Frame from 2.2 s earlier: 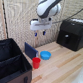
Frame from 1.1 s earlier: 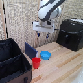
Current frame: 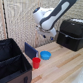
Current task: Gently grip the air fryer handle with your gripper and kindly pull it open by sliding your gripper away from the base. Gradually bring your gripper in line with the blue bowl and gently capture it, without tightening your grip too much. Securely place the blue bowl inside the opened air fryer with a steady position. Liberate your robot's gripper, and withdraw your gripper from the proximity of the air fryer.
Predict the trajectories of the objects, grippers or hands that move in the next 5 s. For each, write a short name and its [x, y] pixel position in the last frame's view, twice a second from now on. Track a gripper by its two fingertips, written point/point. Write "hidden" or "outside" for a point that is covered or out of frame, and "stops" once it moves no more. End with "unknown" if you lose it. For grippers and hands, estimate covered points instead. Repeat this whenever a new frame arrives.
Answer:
black air fryer basket: [71, 39] [71, 39] [71, 39] [71, 39] [71, 39] [71, 39] [71, 39] [71, 39] [71, 39] [69, 40] [67, 41]
gripper: [52, 39]/[46, 38] [55, 40]/[49, 38] [57, 37]/[51, 36] [62, 37]/[56, 36] [66, 36]/[60, 35] [70, 38]/[64, 36] [71, 40]/[65, 38] [68, 40]/[66, 39] [68, 40]/[65, 40] [65, 41]/[62, 41] [62, 41]/[60, 41]

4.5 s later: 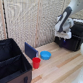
black air fryer basket: [69, 40] [67, 41] [65, 42] [63, 44] [62, 45] stops
gripper: [65, 41]/[62, 41] [62, 41]/[60, 41] [60, 43]/[57, 42] [57, 46]/[55, 45] [57, 47]/[53, 45] [56, 41]/[51, 40] [54, 40]/[48, 39] [55, 43]/[47, 43] [56, 47]/[49, 48] [58, 51]/[51, 52] [57, 55]/[50, 56]

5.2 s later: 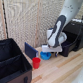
blue bowl: [46, 55] [46, 55] [47, 55] [45, 52] [44, 43] [43, 35] [48, 29] [54, 27] [59, 28] [62, 32] [61, 38]
gripper: [57, 55]/[49, 56] [56, 55]/[50, 55] [54, 55]/[52, 55] [51, 52]/[51, 52] [50, 43]/[50, 43] [49, 36]/[49, 35] [53, 30]/[53, 29] [59, 27]/[59, 27] [65, 29]/[64, 29] [66, 33]/[66, 33] [67, 38]/[67, 38]

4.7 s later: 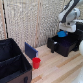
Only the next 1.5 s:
blue bowl: [62, 34] [61, 40] [59, 42] [58, 43]
gripper: [67, 35]/[67, 35] [66, 41]/[66, 41] [63, 44]/[63, 44] [65, 40]/[61, 39]

